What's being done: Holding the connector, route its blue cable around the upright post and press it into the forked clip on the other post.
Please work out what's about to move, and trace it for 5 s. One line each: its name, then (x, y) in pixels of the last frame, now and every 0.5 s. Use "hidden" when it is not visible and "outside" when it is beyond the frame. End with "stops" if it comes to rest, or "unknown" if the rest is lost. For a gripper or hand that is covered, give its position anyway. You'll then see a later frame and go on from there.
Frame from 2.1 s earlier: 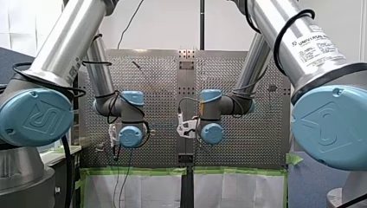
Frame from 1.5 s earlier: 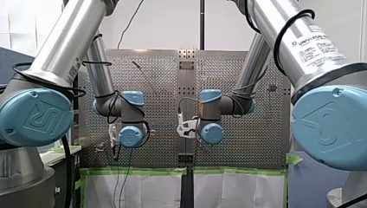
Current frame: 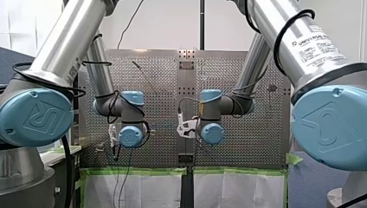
blue cable with connector: (130, 163) (128, 164) (127, 165) (126, 165) (126, 165) (126, 165) (124, 154) (122, 142) (119, 131) (115, 118) (108, 104)
robot's left gripper: (144, 127) (144, 127) (143, 132) (142, 133) (142, 133) (142, 134) (140, 123) (135, 109) (135, 92) (131, 72) (125, 50)
robot's right gripper: (197, 123) (197, 123) (198, 130) (198, 133) (198, 133) (199, 133) (201, 121) (197, 101) (194, 84) (191, 68) (189, 63)

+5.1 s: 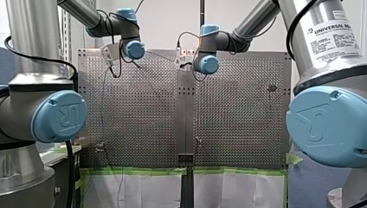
blue cable with connector: (107, 101) (105, 97) (105, 99) (106, 103) (108, 106) (110, 109) (112, 111) (114, 113) (115, 113) (116, 112) (119, 111)
robot's left gripper: (123, 46) (118, 39) (115, 54) (115, 58) (121, 64) (126, 67) (127, 78) (128, 83) stops
robot's right gripper: (188, 62) (186, 57) (186, 58) (187, 62) (189, 61) (191, 65) (191, 75) (189, 88) (189, 96) (189, 109) (187, 127)

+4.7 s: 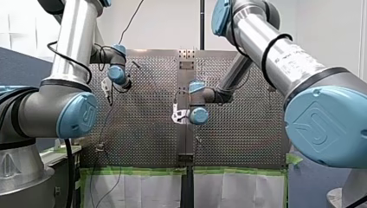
blue cable with connector: (117, 111) (120, 110) (124, 111) (129, 115) (133, 120) (136, 125) (138, 126) (138, 124) (139, 123) stops
robot's right gripper: (188, 117) (187, 133) (190, 150) (199, 166) (209, 184) (219, 202) (222, 200) (224, 186) (226, 176) (228, 167) (228, 153)

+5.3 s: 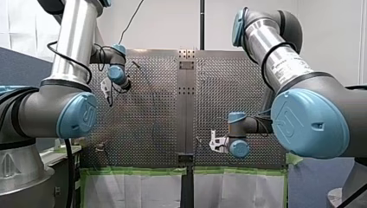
robot's left gripper: (127, 86) (127, 86) (127, 86) (128, 91) (124, 91) (118, 85) (117, 61) (117, 38) (125, 23) (132, 45) (131, 48)

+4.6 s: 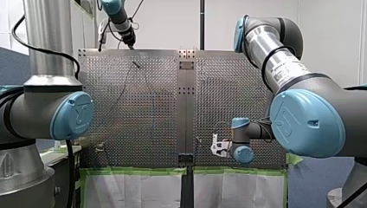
robot's left gripper: (132, 44) (131, 48) (126, 50) (123, 49) (135, 54) (146, 58) (149, 61) (149, 63) (147, 68) (147, 67) (148, 72)

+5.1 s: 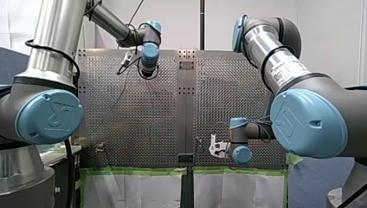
robot's left gripper: (148, 74) (146, 75) (149, 81) (154, 93) (155, 107) (155, 120) (154, 130) (154, 141) (155, 143) (156, 155) (163, 155)

